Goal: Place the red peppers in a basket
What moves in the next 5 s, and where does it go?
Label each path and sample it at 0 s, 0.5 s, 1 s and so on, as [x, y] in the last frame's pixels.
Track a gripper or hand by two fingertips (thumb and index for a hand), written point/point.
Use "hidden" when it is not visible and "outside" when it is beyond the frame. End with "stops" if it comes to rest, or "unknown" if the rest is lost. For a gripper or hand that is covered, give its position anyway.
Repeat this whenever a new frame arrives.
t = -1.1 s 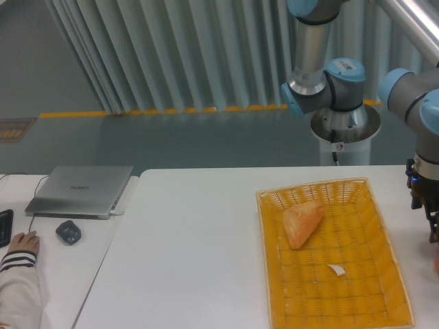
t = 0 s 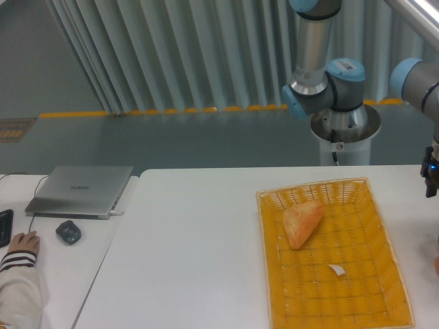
red bell pepper: hidden hidden hidden hidden hidden hidden [438, 239] [406, 222] [366, 215] [333, 251] [307, 260]
gripper: outside/[433, 196] outside/[415, 201] outside/[432, 213] outside/[438, 228] outside/[436, 232] outside/[434, 236] outside [430, 210]/[405, 205] [372, 215]/[349, 209] [346, 260]/[323, 254] [314, 259]/[294, 253]

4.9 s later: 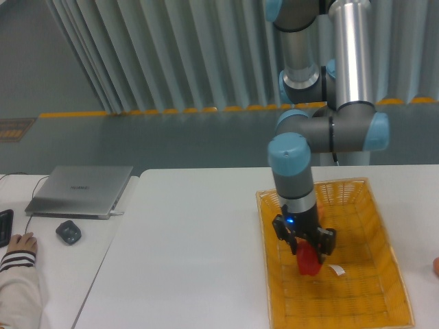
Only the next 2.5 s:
red bell pepper: [309, 258] [303, 266] stops
human hand: [9, 243]/[17, 234] [9, 243]/[17, 234] [9, 243]/[17, 234] [8, 243]/[17, 234] [4, 250]/[14, 242] [0, 285]/[14, 278]
gripper: [322, 261]/[302, 254] [313, 257]/[281, 247] [339, 250]/[304, 240] [372, 236]/[342, 218] [420, 220]/[393, 196] [427, 222]/[408, 193]

